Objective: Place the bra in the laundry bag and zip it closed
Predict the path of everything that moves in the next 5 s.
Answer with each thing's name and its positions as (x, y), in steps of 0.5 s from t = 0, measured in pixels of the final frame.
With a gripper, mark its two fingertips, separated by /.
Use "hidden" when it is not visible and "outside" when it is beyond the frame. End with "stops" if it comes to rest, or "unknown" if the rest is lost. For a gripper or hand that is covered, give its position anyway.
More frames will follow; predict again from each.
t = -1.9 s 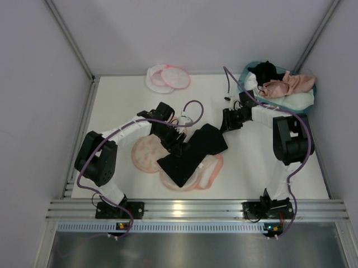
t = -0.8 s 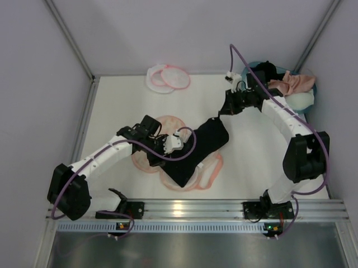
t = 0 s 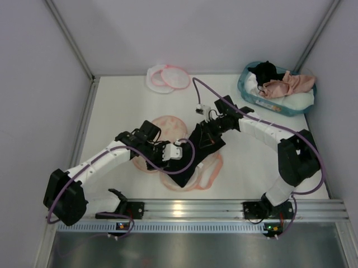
robot's left gripper: (163, 158)/(163, 169) (168, 164)/(166, 174) (167, 173)/(164, 179) (170, 175)/(166, 182) (176, 170)/(170, 179) (183, 159)/(178, 168) (185, 161)/(180, 169) (186, 162)/(186, 162) (189, 160)/(189, 160) (193, 154)/(190, 161) (182, 156)/(178, 164)
robot's right gripper: (200, 147)/(200, 147) (194, 154)/(195, 154) (201, 132)/(206, 128) (215, 126)/(221, 125) (213, 130)/(216, 129) (211, 131)/(213, 131) (210, 132)/(212, 132) (210, 133)/(212, 132) (209, 134)/(211, 134) (208, 135)/(211, 134) (213, 125)/(217, 123)

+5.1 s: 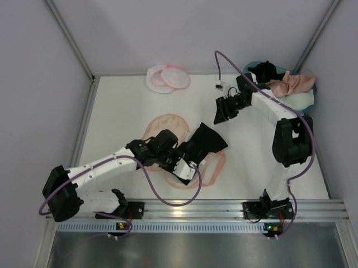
black bra: (193, 153) (193, 153) (192, 154) (191, 155) (190, 154) (190, 153) (189, 154) (188, 155) (187, 160) (190, 160) (191, 160)
robot's left gripper: (180, 158)/(177, 166) (176, 165)/(172, 174) (173, 173)/(170, 177) (174, 173)/(172, 176) (174, 172)/(174, 172) (176, 171)/(176, 171) (176, 170)/(176, 170) (174, 172)/(174, 172) (176, 174)/(173, 181) (157, 136)/(164, 146) (141, 144)/(148, 145)
robot's right gripper: (214, 124)/(218, 122) (214, 131)/(217, 130) (212, 133)/(213, 132) (212, 133)/(212, 133) (211, 133)/(211, 133) (210, 132)/(210, 132) (203, 130)/(203, 130) (201, 131)/(201, 131) (202, 133)/(202, 133) (208, 140)/(211, 138) (218, 131)/(224, 128)

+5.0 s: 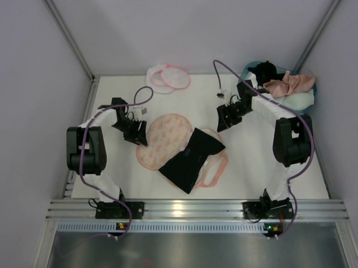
robot's left gripper: (140, 144)/(147, 145) (144, 145)/(150, 145) (143, 142)/(148, 142) (143, 143)/(148, 143) (143, 144)/(148, 144) (143, 144)/(148, 144) (142, 145)/(147, 144) (142, 145)/(147, 144) (141, 131)/(146, 132) (142, 133)/(146, 134) (145, 134)/(145, 134)
robot's right gripper: (217, 131)/(224, 128) (213, 128)/(220, 125) (211, 131)/(213, 129) (207, 136)/(209, 134) (207, 136)/(209, 134) (208, 137)/(208, 136) (208, 136)/(208, 136) (210, 133)/(210, 133) (208, 133)/(212, 129) (207, 125)/(218, 118) (223, 129)/(234, 127)

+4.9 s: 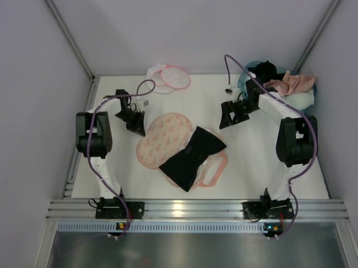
black bra: (192, 158) (190, 157) (190, 156) (190, 156) (190, 156) (190, 156) (187, 153) (185, 139) (185, 135) (179, 140) (176, 143)
peach floral laundry bag: (181, 150) (182, 147) (191, 157) (190, 157) (190, 156) (190, 156) (189, 152) (187, 139) (186, 135) (181, 139) (178, 142)
robot's left gripper: (145, 135)/(145, 135) (150, 122)/(150, 122) (191, 153)/(191, 153) (196, 165)/(199, 171) (179, 138)/(182, 159) (202, 171)/(198, 185) (188, 179)/(186, 191) (169, 151)/(168, 164) (159, 132)/(164, 147) (140, 137)/(152, 141) (147, 145)/(157, 144)
robot's right gripper: (220, 128)/(231, 124) (227, 131)/(238, 129) (233, 132)/(243, 131) (239, 133)/(248, 131) (250, 114)/(263, 107) (238, 101)/(251, 92) (233, 99)/(247, 91) (216, 99)/(226, 92) (196, 105)/(204, 103) (198, 136)/(203, 135) (196, 154)/(201, 150)

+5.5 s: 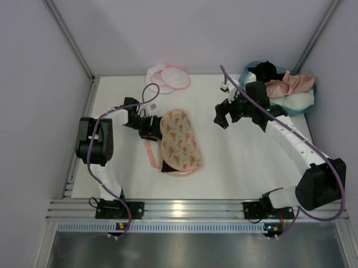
black bra: (175, 143) (192, 148) (197, 150) (197, 150) (197, 150) (195, 149) (192, 148) (192, 148) stops
peach floral laundry bag: (176, 143) (194, 149) (199, 152) (199, 152) (199, 152) (196, 151) (195, 150) (194, 151) stops
robot's left gripper: (158, 140)/(164, 139) (180, 141)/(185, 142) (174, 142)/(180, 144) (182, 155)/(187, 157) (187, 153)/(188, 153) (181, 154)/(181, 154) (181, 155)/(181, 155) (181, 154)/(181, 154) (172, 150)/(172, 150) (164, 139)/(169, 142) (208, 155)/(205, 164)
robot's right gripper: (214, 121)/(227, 109) (220, 127)/(227, 124) (215, 134)/(220, 134) (216, 135)/(222, 134) (218, 138)/(224, 137) (221, 142)/(228, 142) (213, 150)/(217, 153) (207, 153)/(208, 154) stops

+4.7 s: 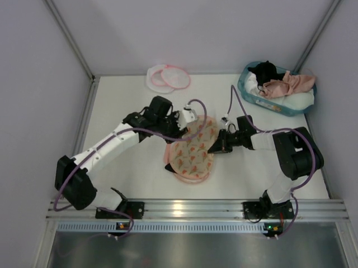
black bra: (190, 147) (190, 147) (189, 148) (190, 148) (189, 147) (188, 148) (187, 146) (187, 145) (184, 144) (179, 146) (179, 140)
peach floral laundry bag: (192, 149) (192, 149) (190, 150) (191, 150) (190, 149) (189, 149) (188, 145) (188, 143) (186, 143) (182, 144) (182, 137)
robot's left gripper: (178, 131)/(181, 139) (215, 163)/(211, 172) (211, 169)/(207, 177) (207, 175)/(206, 175) (205, 186)/(205, 186) (196, 188)/(196, 188) (209, 177)/(209, 177) (215, 170)/(215, 170) (212, 172)/(212, 172) (205, 178)/(205, 178) (214, 163)/(213, 172)
robot's right gripper: (208, 152)/(208, 152) (207, 152)/(207, 152) (204, 152)/(204, 152) (204, 152)/(204, 152) (205, 152)/(205, 152) (205, 148)/(205, 148) (210, 145)/(220, 146) (212, 161)/(217, 164) (213, 159)/(213, 159) (213, 154)/(213, 154) (211, 137)/(212, 137)

